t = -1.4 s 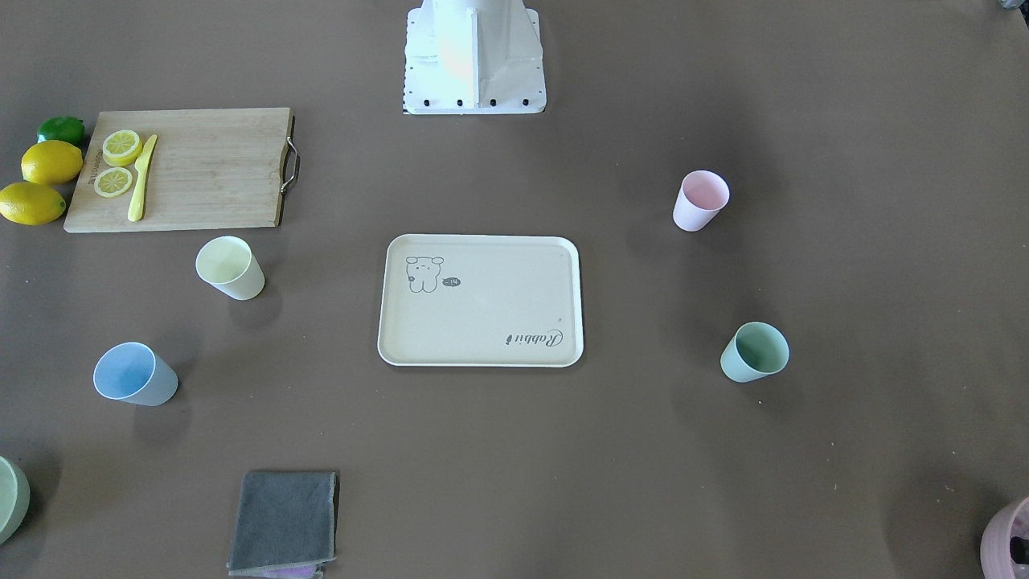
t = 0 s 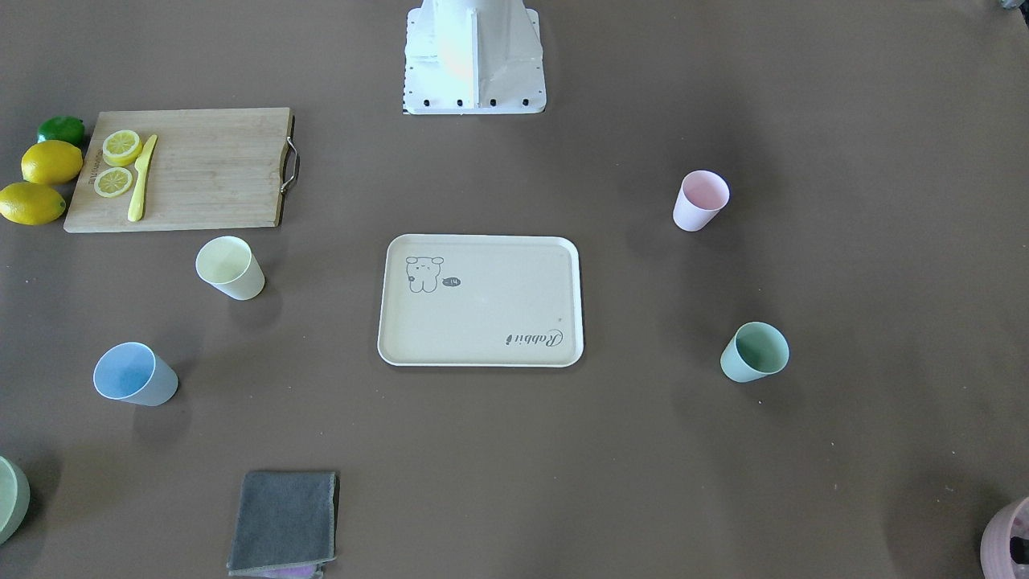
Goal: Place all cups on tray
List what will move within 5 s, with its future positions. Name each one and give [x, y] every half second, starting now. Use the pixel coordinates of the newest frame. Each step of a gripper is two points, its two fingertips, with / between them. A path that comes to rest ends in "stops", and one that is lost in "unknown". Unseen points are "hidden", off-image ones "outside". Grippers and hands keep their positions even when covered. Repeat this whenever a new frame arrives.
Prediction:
cream cup: [230, 267] [230, 267] [230, 267] [230, 267] [230, 267] [235, 267] [261, 266] [287, 266] [313, 264] [340, 261] [381, 270]
robot's left gripper: outside outside outside outside [955, 236]/[899, 233] [869, 241]/[815, 240] [827, 240]/[775, 240] [772, 225]/[721, 226] [739, 209]/[691, 207] [742, 190]/[694, 186] [734, 204]/[692, 202]
robot's right gripper: outside outside outside [49, 265]/outside [147, 262]/[89, 272] [215, 258]/[163, 266] [226, 261]/[196, 265] [239, 267]/[237, 267] [303, 265]/[301, 265] [324, 261]/[322, 261] [364, 272]/[362, 272]

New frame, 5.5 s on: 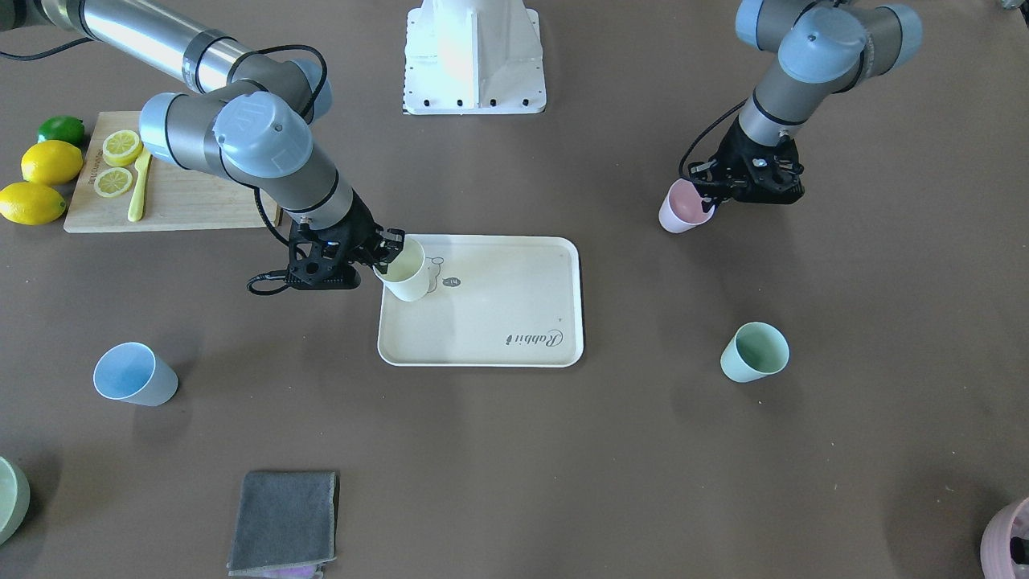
pink cup: [687, 204] [613, 220] [573, 253] [546, 283] [549, 282] stops
blue cup: [135, 375] [135, 375] [135, 375] [135, 375] [135, 375] [135, 375] [141, 374] [263, 356] [368, 331] [396, 321] [414, 315]
green cup: [754, 352] [754, 352] [754, 352] [754, 352] [754, 352] [754, 352] [754, 352] [754, 352] [753, 352] [734, 350] [690, 344]
robot's left gripper: [699, 214]/[698, 214] [628, 223]/[626, 223] [578, 261]/[576, 261] [558, 293]/[557, 293] [589, 302]/[548, 304] [664, 331]/[603, 333] [715, 348]/[651, 349] [796, 359]/[731, 352] [816, 361]/[758, 353] [794, 367]/[758, 361] [714, 358]/[713, 357]
robot's right gripper: [384, 268]/[382, 268] [393, 265]/[391, 266] [391, 265]/[355, 267] [291, 318]/[229, 321] [159, 377]/[91, 382] [129, 377]/[63, 382] [140, 367]/[102, 370] [234, 359]/[232, 359] [353, 328]/[351, 328] [388, 311]/[386, 311] [408, 308]/[386, 307]

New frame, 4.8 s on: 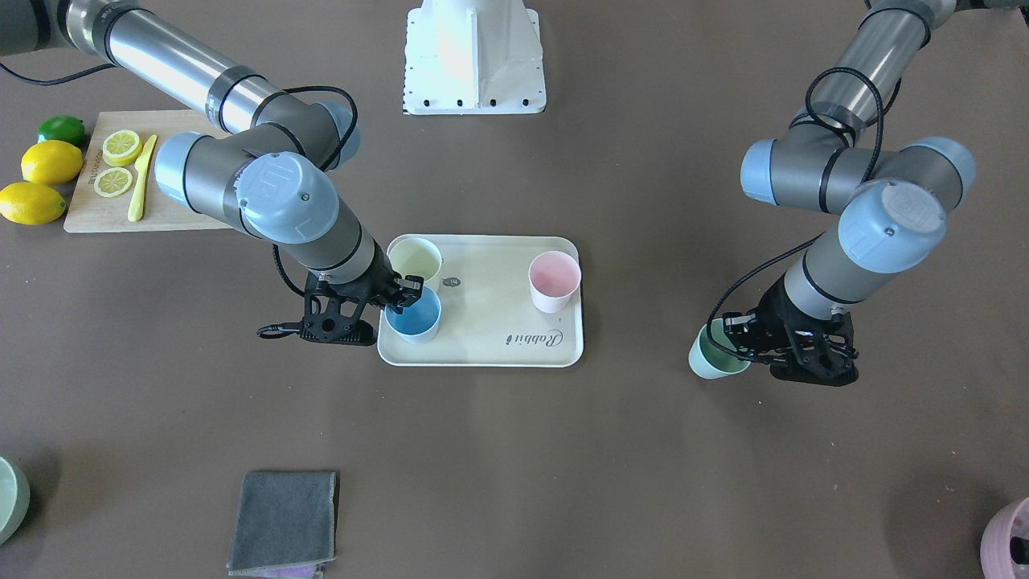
green cup: [722, 349] [634, 334] [560, 324] [519, 328] stops
robot's left gripper: [742, 360]/[738, 359] [657, 350]/[655, 350] [567, 329]/[566, 329] [534, 333]/[532, 333] [528, 332]/[521, 332] [568, 322]/[507, 321] [739, 297]/[667, 292] [982, 261]/[901, 248] outside/[994, 207] outside/[988, 199] outside/[995, 191]
robot's right gripper: [401, 308]/[390, 307] [397, 311]/[348, 310] [346, 313]/[287, 312] [327, 319]/[269, 318] [316, 321]/[257, 319] [247, 342]/[187, 340] [44, 361]/outside outside outside outside outside

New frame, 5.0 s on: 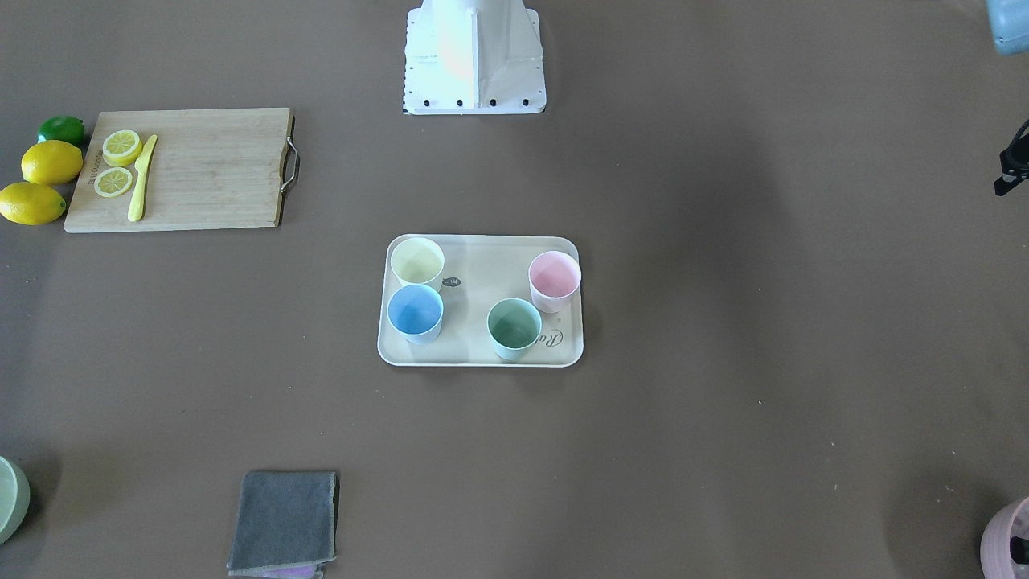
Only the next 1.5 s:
robot's left gripper: outside/[991, 192] outside/[1019, 179] stops

